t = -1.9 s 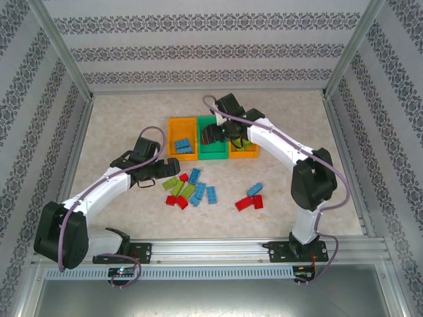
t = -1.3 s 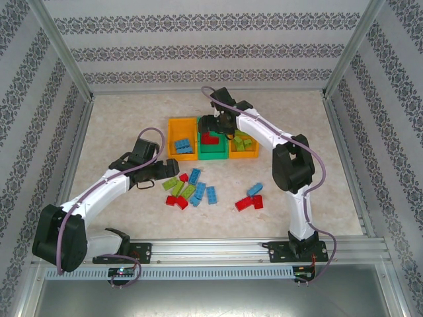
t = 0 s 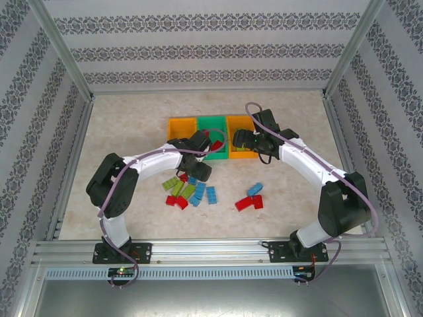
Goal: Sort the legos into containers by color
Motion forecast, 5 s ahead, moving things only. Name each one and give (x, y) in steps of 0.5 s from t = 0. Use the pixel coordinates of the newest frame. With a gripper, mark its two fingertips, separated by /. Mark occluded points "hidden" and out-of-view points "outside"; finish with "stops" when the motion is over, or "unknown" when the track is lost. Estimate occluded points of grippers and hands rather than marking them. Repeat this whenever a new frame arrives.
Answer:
blue lego brick: (194, 176) (194, 176) (194, 175) hidden (183, 141) (185, 140) (188, 136) stops
blue lego brick: (254, 190) (254, 190) (254, 190) (254, 190) (254, 190) (254, 190) (252, 186) (250, 182) (252, 189) (252, 192) (251, 192)
robot's left gripper: (189, 169)/(204, 176) (193, 173)/(200, 176) (193, 164)/(199, 167) (173, 132)/(180, 132) (176, 131)/(188, 132) (166, 135)/(188, 135) (159, 140)/(182, 140) (150, 142)/(174, 142) (148, 145)/(172, 145) (149, 147)/(172, 147) (148, 150)/(172, 150)
robot's right gripper: (239, 141)/(259, 146) (242, 142)/(263, 148) (246, 145)/(266, 151) (248, 165)/(269, 169) (252, 183)/(272, 188) (251, 188)/(264, 193) (249, 182)/(255, 184) (242, 169)/(246, 171) (227, 167)/(244, 170) (238, 183)/(261, 186) (241, 189)/(259, 191)

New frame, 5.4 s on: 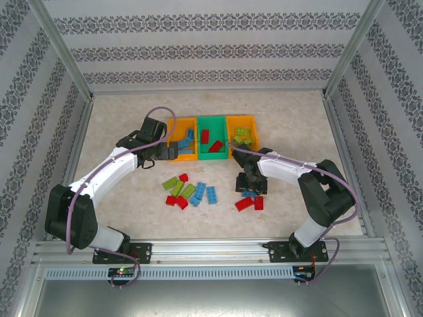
blue lego brick: (251, 192) (222, 171) (194, 149) (182, 140) (182, 140) hidden hidden hidden hidden hidden (180, 141)
robot's left gripper: (148, 150)/(172, 150) (147, 151)/(170, 151) (144, 158)/(168, 158) (155, 166)/(178, 168) (170, 170)/(190, 177) (178, 173)/(190, 179) (180, 174)/(189, 179) (182, 176)/(188, 179) (189, 172)/(193, 175) (203, 151)/(207, 154) (209, 138)/(215, 140)
robot's right gripper: (243, 191)/(258, 192) (218, 166)/(231, 167) (180, 135)/(192, 136) (176, 129)/(192, 133) (176, 129)/(193, 133) (191, 133)/(209, 138) (216, 136)/(234, 143) (222, 137)/(241, 144) (230, 138)/(248, 146) (238, 146)/(256, 154) (245, 172)/(266, 178)

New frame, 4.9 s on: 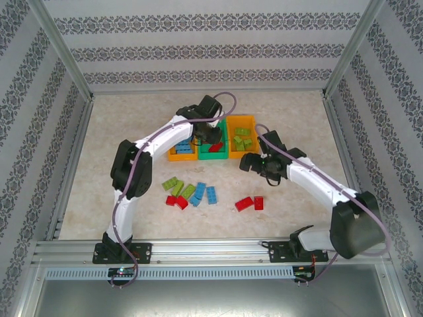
red lego brick: (258, 203) (258, 203) (258, 203) (258, 203) (264, 202) (242, 174) (221, 146) (216, 133) stops
robot's left gripper: (210, 137)/(216, 139) (205, 137)/(218, 140) (203, 137)/(219, 140) (203, 138)/(220, 141) (203, 138)/(220, 141) (197, 143)/(215, 146) (180, 151)/(202, 153) (183, 161)/(205, 168) (219, 179)/(236, 195) (231, 188)/(247, 205) (233, 189)/(248, 204)
robot's right gripper: (245, 166)/(264, 172) (251, 195)/(270, 199) (253, 202)/(272, 205) (254, 200)/(268, 202) (260, 198)/(269, 199) (250, 178)/(257, 180) (215, 139)/(222, 140) (208, 125)/(223, 128) (217, 125)/(238, 130) (269, 142)/(291, 152) (277, 148)/(298, 160)

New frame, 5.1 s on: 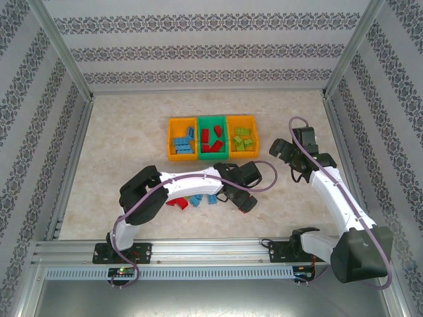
long red lego brick: (246, 204) hidden hidden hidden hidden (245, 204) hidden hidden (210, 139) stops
robot's left gripper: (232, 189)/(248, 204) (232, 191)/(247, 206) (235, 195)/(249, 210) (238, 198)/(253, 212) (238, 200)/(251, 213) (241, 203)/(246, 208) (230, 190)/(235, 194) (218, 166)/(224, 169) (211, 136)/(218, 138) (205, 125)/(218, 128) (189, 113)/(213, 117)
robot's right gripper: (277, 149)/(298, 160) (277, 150)/(299, 162) (277, 150)/(298, 163) (277, 152)/(298, 164) (278, 152)/(299, 165) (279, 153)/(299, 165) (278, 155)/(298, 168) (277, 155)/(298, 167) (276, 156)/(296, 168) (243, 172)/(264, 176) (210, 191)/(230, 187)

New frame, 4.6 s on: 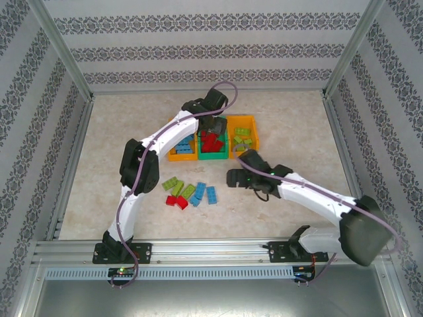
blue lego brick: (211, 195) (211, 195) hidden hidden hidden hidden hidden (183, 137) stops
robot's left gripper: (204, 124)/(219, 128) (182, 109)/(206, 112) (160, 126)/(184, 125) (152, 127)/(176, 125) (141, 140)/(165, 137) (140, 159)/(164, 156) (154, 178)/(176, 179) (166, 189)/(183, 190) (171, 191)/(183, 192) (176, 190)/(181, 190) (182, 180)/(186, 181)
robot's right gripper: (232, 178)/(254, 178) (207, 193)/(227, 188) (206, 199)/(221, 196) (212, 197)/(219, 195) (189, 158)/(195, 157) (186, 134)/(193, 135) (182, 133)/(190, 134) (177, 131)/(192, 133) (187, 127)/(203, 131) (207, 130)/(224, 134) (241, 139)/(258, 146)

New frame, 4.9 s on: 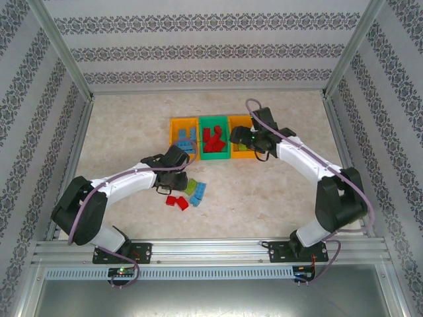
blue lego brick: (200, 191) (200, 191) (200, 191) (200, 191) (200, 191) (200, 191) (200, 191) (208, 190) (204, 169) (193, 144) (189, 135)
robot's left gripper: (179, 184)/(183, 184) (204, 168)/(208, 169) (237, 144)/(241, 145) (240, 132)/(249, 132) (224, 128)/(246, 130) (178, 130)/(201, 128) (148, 144)/(171, 139) (146, 147)/(169, 142) (145, 151)/(168, 145) (144, 160)/(167, 157) (162, 170)/(184, 174)
robot's right gripper: (234, 137)/(252, 143) (261, 150)/(278, 159) (266, 167)/(283, 177) (262, 175)/(279, 183) (248, 179)/(267, 184) (203, 178)/(223, 179) (193, 185)/(210, 187) (200, 189)/(210, 190) (207, 181)/(214, 181) (186, 132)/(192, 133) (181, 128)/(191, 131)

